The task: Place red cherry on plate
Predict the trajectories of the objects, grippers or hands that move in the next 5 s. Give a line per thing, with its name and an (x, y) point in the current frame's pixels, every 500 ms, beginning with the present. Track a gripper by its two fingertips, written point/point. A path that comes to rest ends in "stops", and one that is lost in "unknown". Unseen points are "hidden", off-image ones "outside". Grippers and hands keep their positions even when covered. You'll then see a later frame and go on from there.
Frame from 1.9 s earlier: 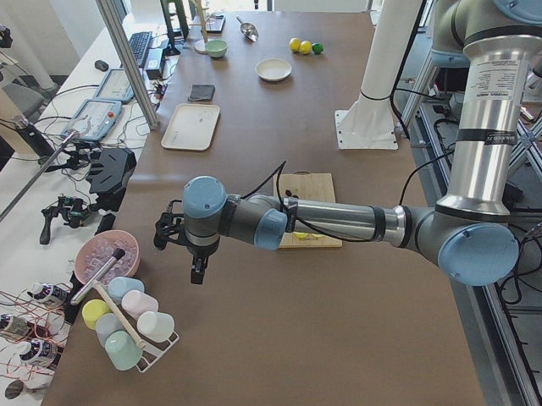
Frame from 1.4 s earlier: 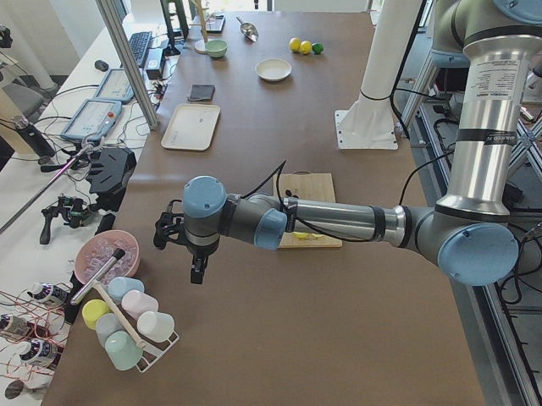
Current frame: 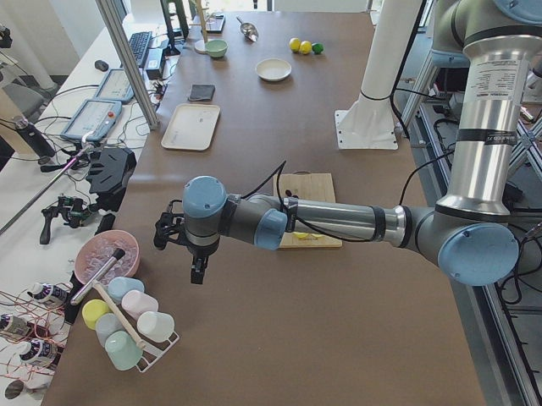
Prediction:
robot's left gripper: (199, 278)/(205, 248) (200, 279)/(206, 249) (200, 279)/(206, 249) (200, 280)/(206, 249) (199, 277)/(206, 247) (194, 265)/(204, 236) (190, 263)/(201, 235) (191, 270)/(199, 242) stops
robot's right gripper: (257, 16)/(257, 9) (257, 15)/(257, 9) (257, 15)/(257, 9) (257, 16)/(257, 9) (257, 16)/(257, 9) (256, 21)/(254, 15) (260, 39)/(257, 33) (269, 57)/(266, 51) (272, 66)/(269, 60) (271, 69)/(270, 65) (268, 68)/(268, 67)

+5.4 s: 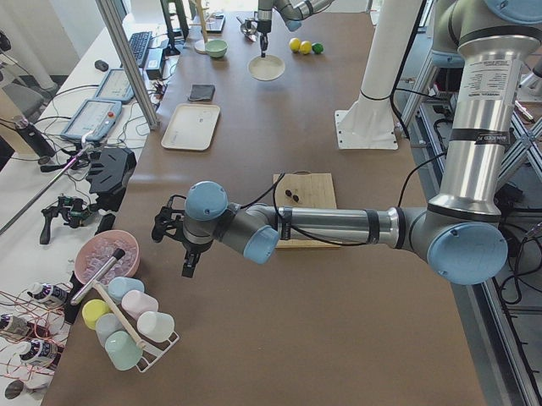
cream round plate: (266, 68) (262, 87) (260, 106) (267, 126) stops
robot's left gripper: (189, 271)/(198, 242) (189, 271)/(198, 243) (189, 273)/(199, 244) (190, 274)/(199, 245) (190, 273)/(199, 244) (196, 242)/(203, 215) (235, 207)/(242, 184) (263, 192)/(272, 174) (279, 193)/(289, 178) (283, 198)/(292, 186) (286, 200)/(290, 194)
robot's right gripper: (264, 63)/(264, 63) (254, 68)/(254, 68) (260, 102)/(260, 102) (267, 117)/(267, 117) (268, 119)/(268, 118) (259, 107)/(260, 103) (248, 82)/(248, 77) (247, 62)/(246, 57) stops

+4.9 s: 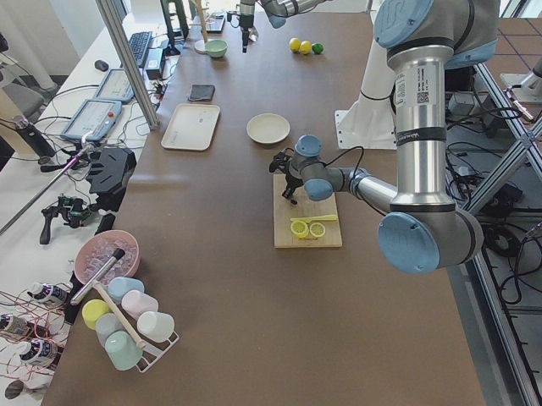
pair of dark red cherries: (291, 200) (284, 189) (278, 179) (273, 163) (270, 143) (267, 124) (264, 128) stops
robot's left gripper: (286, 200)/(291, 193) (289, 197)/(290, 195) (277, 184)/(278, 182) (256, 153)/(257, 151) (259, 123)/(260, 122) (264, 123)/(265, 121) (263, 130)/(267, 119) (237, 136)/(242, 119) (197, 163)/(205, 145) (172, 215)/(185, 195) (181, 275)/(192, 250)
robot's right gripper: (246, 59)/(246, 53) (245, 58)/(245, 53) (245, 57)/(245, 52) (245, 57)/(245, 52) (245, 57)/(245, 52) (245, 57)/(245, 52) (245, 57)/(245, 52) (243, 54)/(244, 49) (244, 45)/(244, 39) (252, 28)/(252, 21) (259, 22)/(259, 16)

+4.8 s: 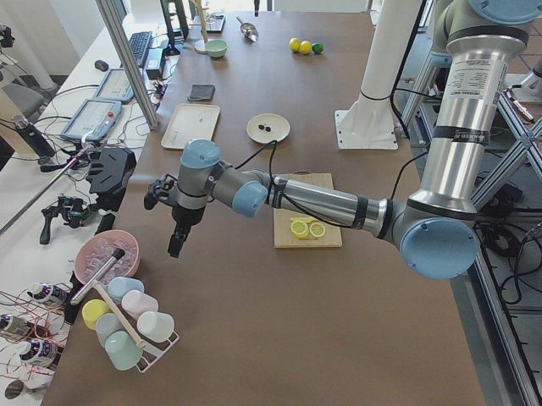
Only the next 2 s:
robot's left gripper: (175, 256)/(186, 233) (199, 284)/(207, 257) (205, 285)/(213, 257) stops

